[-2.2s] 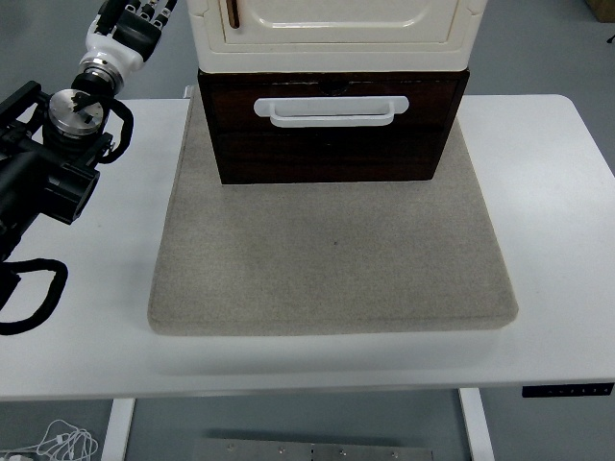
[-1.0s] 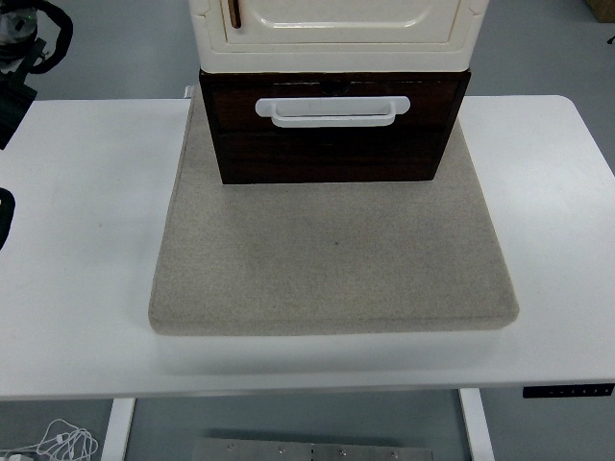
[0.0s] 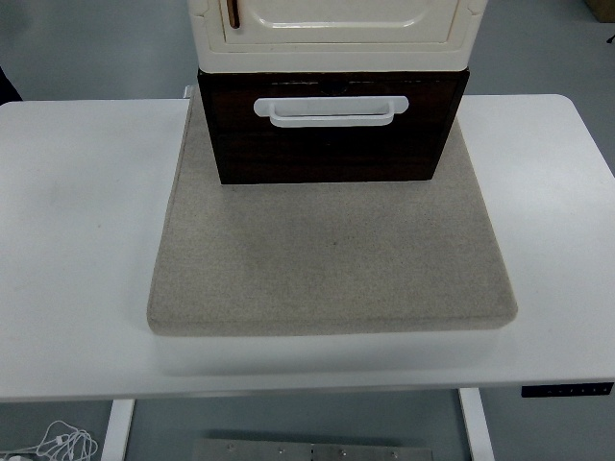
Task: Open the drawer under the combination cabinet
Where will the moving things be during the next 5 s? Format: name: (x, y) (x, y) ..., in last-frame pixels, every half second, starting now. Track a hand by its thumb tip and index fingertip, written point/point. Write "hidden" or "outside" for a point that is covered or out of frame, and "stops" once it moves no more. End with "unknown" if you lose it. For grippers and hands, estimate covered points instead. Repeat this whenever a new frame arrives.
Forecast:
dark wooden drawer with white handle: (332, 109) (332, 109) (332, 109) (332, 109) (332, 109) (332, 109) (332, 109) (333, 111) (334, 117) (337, 124) (338, 127)
black and white robot hand: outside outside (324, 140)/(383, 59) (308, 156)/(353, 87) (308, 160)/(348, 95) (318, 165)/(355, 102) (318, 169)/(354, 108) (316, 175)/(354, 116) (315, 185)/(358, 130) (314, 194)/(363, 143) (309, 197)/(365, 149)

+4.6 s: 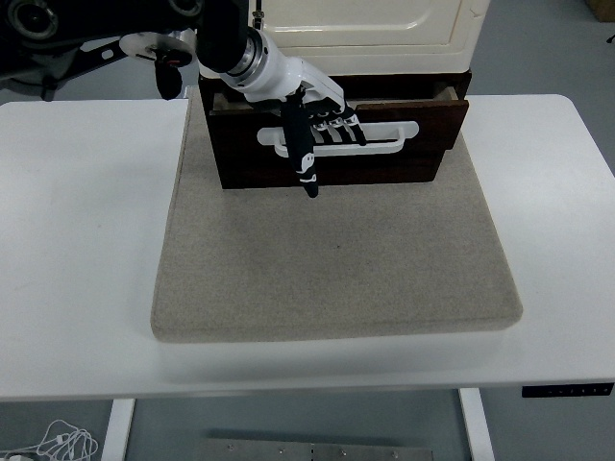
black and white robot hand: (313, 195)/(364, 144) (308, 198)/(365, 150) (307, 205)/(369, 158) (307, 207)/(371, 159) (308, 209)/(372, 160) (311, 209)/(375, 159) (327, 187)/(394, 131) (369, 124)/(443, 53) outside outside outside

